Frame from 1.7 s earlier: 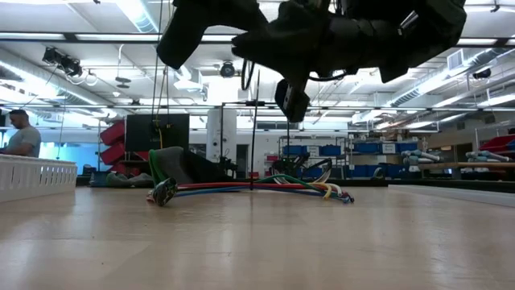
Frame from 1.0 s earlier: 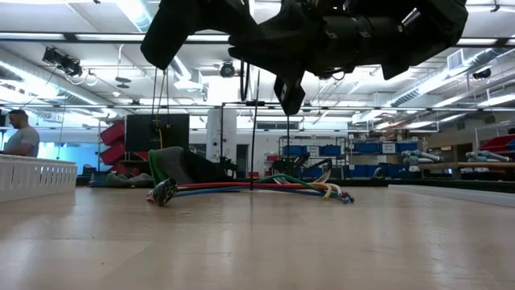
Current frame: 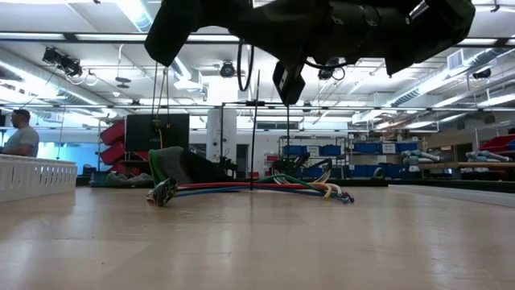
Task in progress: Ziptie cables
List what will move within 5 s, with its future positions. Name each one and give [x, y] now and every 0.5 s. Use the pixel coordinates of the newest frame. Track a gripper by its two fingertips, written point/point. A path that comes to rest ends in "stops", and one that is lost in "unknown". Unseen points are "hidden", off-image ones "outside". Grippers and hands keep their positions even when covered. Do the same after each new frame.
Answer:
black zip tie: [245, 53] [246, 50] [247, 49] [246, 49] [243, 50] [236, 50] [225, 45] [233, 21] [243, 8] [251, 17] [253, 23]
robot's left gripper: [263, 31]/[263, 31] [264, 29]/[264, 29] [264, 29]/[264, 29] [263, 30]/[263, 30] [255, 34]/[255, 34] [251, 34]/[251, 34] [238, 53]/[238, 53] [238, 56]/[238, 56] [249, 42]/[249, 42] [261, 50]/[261, 50] [265, 46]/[265, 46]
robot's right gripper: [230, 22]/[229, 28] [232, 7]/[231, 8] [232, 8]/[229, 21] outside/[226, 32] outside/[229, 25] outside/[239, 32] [253, 30]/[250, 40] outside outside outside outside

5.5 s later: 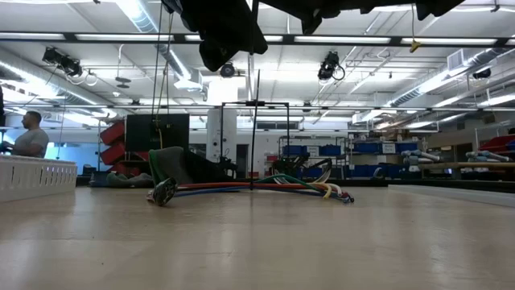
black zip tie: [253, 23] [256, 27] [257, 38] [263, 42] [267, 40] [260, 49] [259, 53] [258, 56] [256, 60] stops
robot's left gripper: [265, 47]/[265, 47] [266, 50]/[266, 49] [257, 56]/[256, 44] [253, 36]/[252, 23] [255, 40]/[255, 27] [257, 32]/[256, 19] [260, 26]/[260, 15] [262, 22]/[261, 16] [261, 22]/[260, 20] stops
robot's right gripper: outside outside outside [252, 8]/[252, 8] [253, 13]/[253, 13] [253, 15]/[253, 15] [252, 17]/[252, 17] [251, 9]/[251, 10] [251, 10]/[251, 10] [251, 9]/[251, 9] outside

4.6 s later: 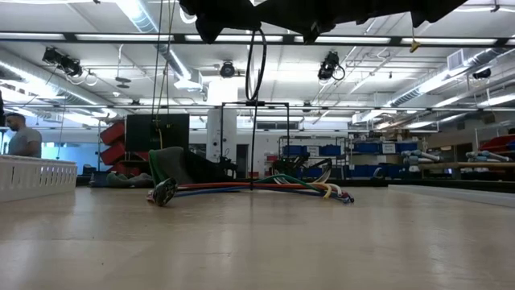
robot's right gripper: [251, 8]/[251, 8] outside outside outside outside outside/[255, 12] outside/[255, 10] [255, 3]/[254, 9] [256, 13]/[256, 13] [256, 3]/[256, 3] outside

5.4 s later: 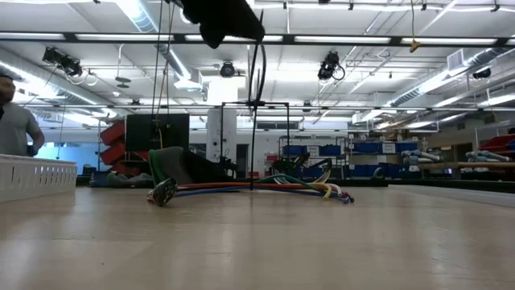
black zip tie: [257, 71] [260, 64] [266, 54] [272, 52] [275, 48] [276, 52] [272, 42] [276, 46] [282, 37] [283, 37] [269, 48]
robot's left gripper: [263, 35]/[263, 34] [265, 27]/[265, 26] [270, 17]/[269, 16] [273, 13]/[273, 12] [275, 10]/[275, 9] [275, 13]/[275, 11] [277, 12]/[277, 7] [276, 14]/[276, 12] [280, 17]/[280, 15] [281, 25]/[281, 23] [281, 37]/[281, 35]
robot's right gripper: outside outside outside outside outside [267, 1]/[267, 1] [267, 5]/[267, 5] [268, 7]/[268, 7] outside outside outside

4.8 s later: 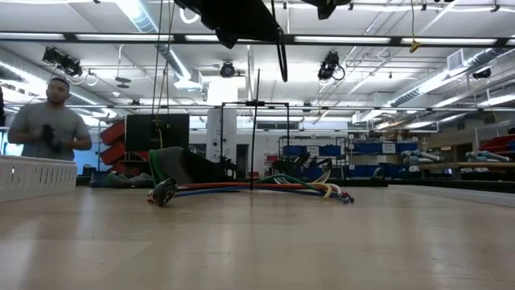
black zip tie: [280, 44] [254, 54] [227, 63] [196, 75] [148, 99] [123, 86] [118, 83] [120, 83] [123, 75] [131, 86] [133, 124]
robot's left gripper: [281, 36]/[281, 35] [281, 36]/[281, 36] [266, 57]/[266, 57] [195, 64]/[195, 64] [152, 92]/[152, 92] [118, 78]/[118, 78] [118, 78]/[118, 78] [119, 77]/[119, 77] [123, 73]/[123, 73] [134, 80]/[134, 80] [131, 118]/[131, 118]
robot's right gripper: outside outside [277, 1]/[275, 13] [276, 78]/[276, 84] [235, 148]/[223, 131] [162, 192]/[147, 171] [177, 209]/[159, 193] [155, 224]/[143, 212] [151, 167]/[151, 167] [180, 130]/[180, 130] [194, 153]/[194, 153]

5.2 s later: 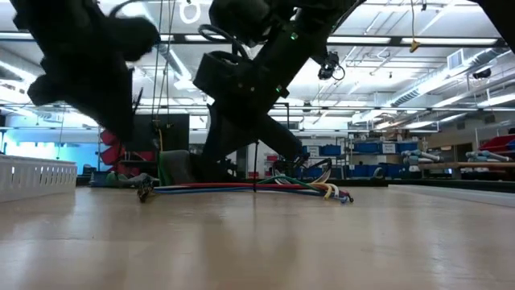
black zip tie: [130, 142] [138, 165] [138, 148] [137, 153] [136, 154] [138, 157] [144, 166] stops
bundle of multicolored cables: [246, 188] [245, 188] [238, 184] [234, 184] [234, 184] [234, 185] stops
robot's left gripper: [129, 138]/[129, 138] [135, 155]/[135, 155] [133, 133]/[133, 133] [145, 129]/[145, 129] [137, 127]/[137, 127] [146, 138]/[146, 138] [153, 143]/[153, 143] stops
robot's right gripper: [201, 163]/[201, 163] [202, 166]/[202, 166] [203, 166]/[203, 166] [222, 155]/[222, 155] [233, 59]/[233, 59] [242, 46]/[219, 61] [230, 76]/[219, 84] [189, 114]/[180, 120] [168, 106]/[160, 110] [162, 111]/[157, 114] [158, 115]/[158, 115]

